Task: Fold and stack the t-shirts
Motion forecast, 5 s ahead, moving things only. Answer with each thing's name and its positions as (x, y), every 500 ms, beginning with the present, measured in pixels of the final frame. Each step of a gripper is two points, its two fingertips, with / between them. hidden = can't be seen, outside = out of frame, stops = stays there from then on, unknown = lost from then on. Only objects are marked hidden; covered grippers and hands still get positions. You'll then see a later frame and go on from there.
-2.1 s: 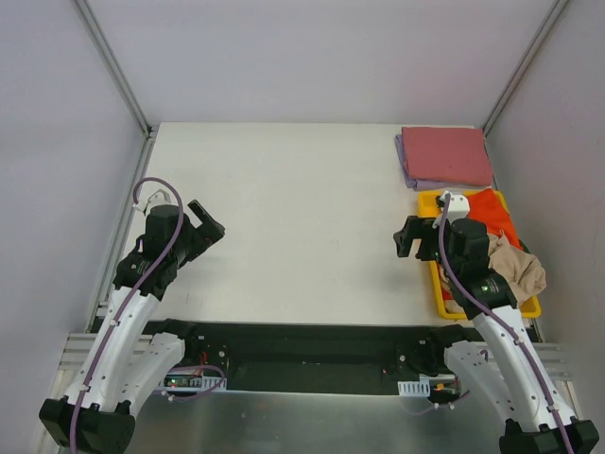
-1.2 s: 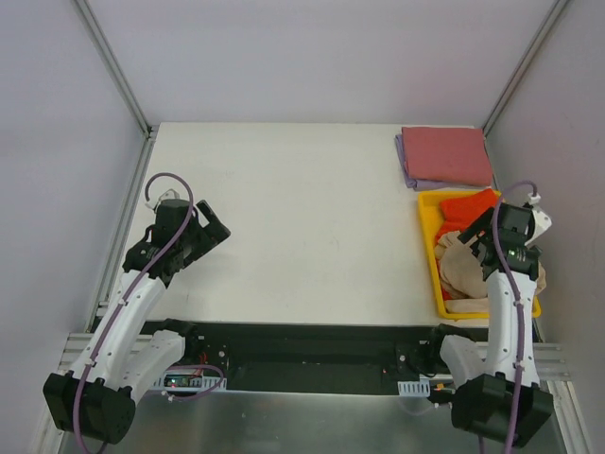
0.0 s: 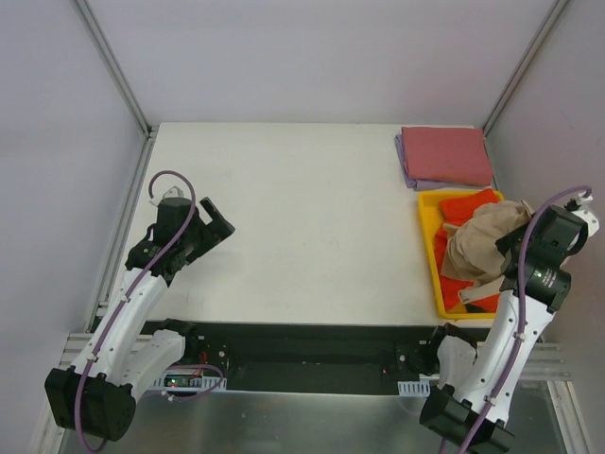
beige t-shirt: (485, 248) (437, 199) (318, 173) (324, 203) (325, 208) (325, 208) (325, 208) (325, 208) (324, 207) (319, 198) (320, 207)
robot's left gripper: (205, 246)/(232, 227) (211, 248)/(238, 230) (210, 255)/(235, 237) (207, 261)/(233, 242) (225, 261)/(250, 243) (253, 258)/(280, 246) (286, 248)/(300, 243) (294, 240)/(301, 237) (282, 230)/(283, 230) (170, 144)/(171, 143) (81, 136)/(82, 135)
robot's right gripper: (511, 241)/(511, 242) (475, 186)/(476, 186) (328, 155)/(329, 155) (319, 174)/(340, 178) (344, 233)/(376, 233) (339, 250)/(347, 250) (346, 244)/(346, 244) (345, 244)/(345, 244) (360, 237)/(360, 237) (451, 164)/(451, 164) (497, 165)/(497, 165)

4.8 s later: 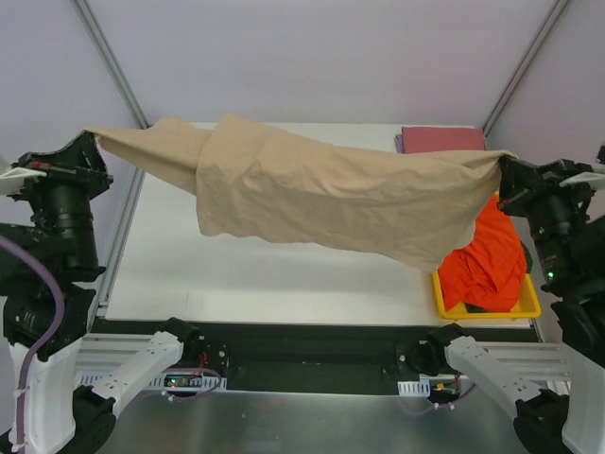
beige t-shirt: (320, 189) (320, 241) (324, 249) (324, 249) (323, 249) (323, 248) (320, 215) (320, 162) (301, 194) (281, 225) (278, 231)
robot's left gripper: (85, 129)/(87, 129) (174, 161)/(175, 160) (217, 227)/(218, 227) (208, 243)/(209, 242) (208, 243)/(208, 242) (205, 240)/(206, 239) (181, 195)/(181, 194) (113, 109)/(114, 108) outside (133, 20)/(134, 20) (197, 148)/(224, 145)
robot's right gripper: (504, 155)/(504, 155) (415, 169)/(415, 169) (319, 209)/(346, 200) (235, 296)/(247, 275) (239, 296)/(246, 282) (249, 279)/(249, 279) (383, 150)/(383, 150) (479, 104)/(479, 104) (553, 156)/(553, 156) (448, 106)/(448, 106) (374, 171)/(397, 164)

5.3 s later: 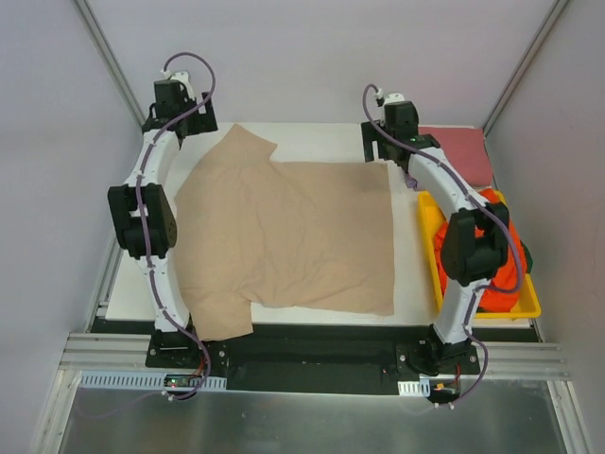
beige t-shirt: (277, 234) (277, 234) (277, 233) (278, 222) (280, 208) stops
robot's left gripper: (186, 127)/(215, 122) (187, 189)/(216, 175) (193, 203)/(218, 187) (197, 186)/(221, 171) (203, 172)/(225, 156) (191, 205)/(219, 186) (215, 292)/(245, 275) (206, 317)/(225, 299) (217, 303)/(217, 302) (217, 284)/(218, 283) (217, 273)/(218, 272)
robot's right gripper: (372, 152)/(402, 147) (349, 209)/(378, 209) (349, 215)/(377, 217) (352, 190)/(377, 197) (355, 173)/(379, 181) (356, 199)/(385, 201) (373, 234)/(404, 237) (376, 235)/(406, 238) (376, 239)/(406, 241) (380, 265)/(409, 271) (391, 269)/(401, 272)

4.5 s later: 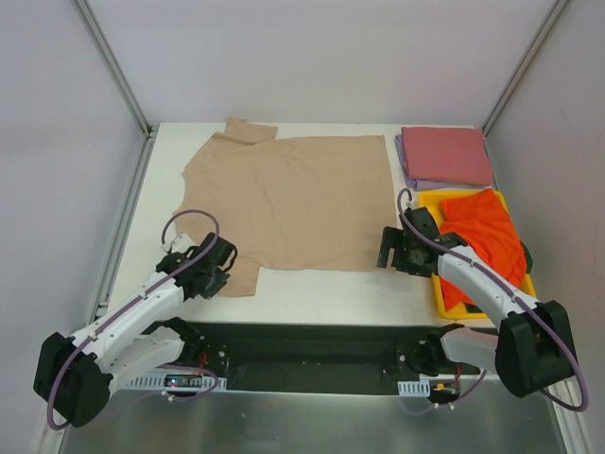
beige t-shirt: (280, 207) (280, 208) (280, 209) (282, 210) (286, 200) (287, 188) (286, 185) (285, 184) (286, 189) (288, 222) (286, 241)
robot's left gripper: (217, 284)/(218, 284) (217, 273)/(218, 272) (213, 277)/(214, 276) (217, 277)/(218, 276) (223, 220)/(224, 219) (223, 181)/(224, 180) (227, 162)/(231, 160) (210, 173)/(237, 156) (206, 213)/(228, 193) (201, 268)/(221, 243) (201, 280)/(222, 254)
robot's right gripper: (380, 265)/(409, 271) (391, 269)/(401, 272) (395, 274)/(395, 274) (393, 278)/(393, 278) (391, 239)/(391, 239) (397, 210)/(397, 210) (396, 195)/(397, 196) (374, 199)/(403, 204) (352, 220)/(379, 223) (363, 256)/(391, 260) (365, 270)/(394, 273)

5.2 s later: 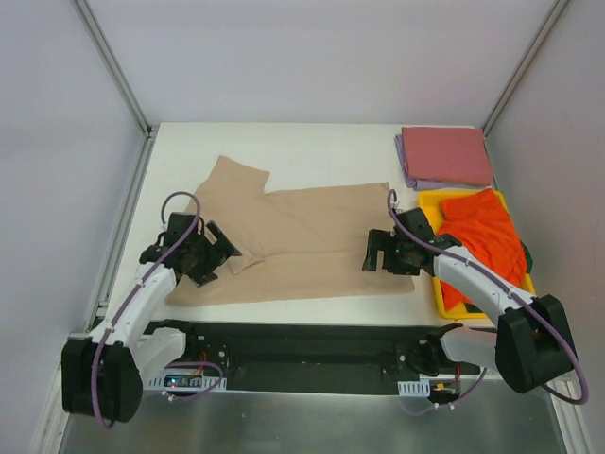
beige t-shirt: (286, 241) (286, 241) (286, 239) (286, 237) (286, 236) (286, 236) (286, 236) (286, 236) (286, 237) (288, 245) (288, 253)
robot's left gripper: (218, 274)/(239, 253) (235, 270)/(243, 263) (242, 249)/(243, 248) (261, 215)/(280, 207) (241, 213)/(271, 206) (239, 239)/(268, 228) (257, 209)/(285, 198) (223, 220)/(253, 206) (205, 274)/(232, 255) (206, 284)/(231, 262) (206, 296)/(229, 272)
robot's right gripper: (364, 268)/(393, 271) (365, 270)/(394, 273) (366, 267)/(395, 270) (367, 265)/(396, 268) (366, 265)/(396, 267) (367, 265)/(397, 267) (369, 264)/(399, 266) (365, 259)/(395, 260) (367, 271)/(396, 273) (371, 280)/(401, 285) (373, 284)/(402, 290)

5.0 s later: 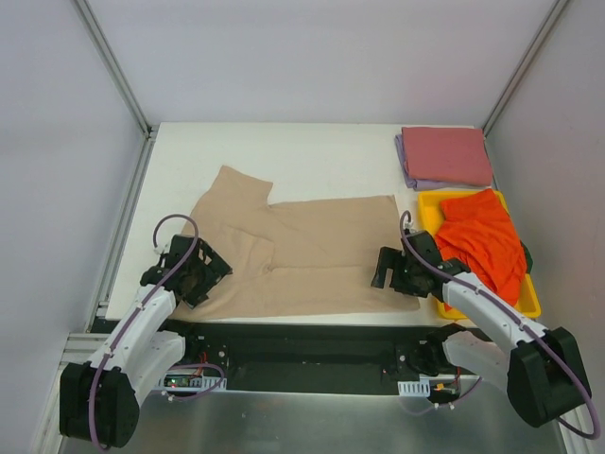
robot's left gripper: (206, 296)/(229, 272) (203, 298)/(227, 274) (200, 231)/(227, 210) (218, 147)/(245, 139) (223, 165)/(241, 163) (221, 170)/(235, 169) (230, 172)/(230, 172) (230, 172)/(231, 172) (231, 172)/(232, 172) (231, 173)/(232, 173) (224, 185)/(225, 185)
robot's right gripper: (373, 284)/(402, 290) (374, 290)/(403, 298) (379, 256)/(410, 263) (379, 227)/(409, 233) (378, 226)/(408, 232) (379, 226)/(409, 232) (382, 220)/(412, 225) (384, 194)/(406, 198) (393, 201)/(400, 202) (394, 201)/(394, 201) (390, 207)/(390, 207)

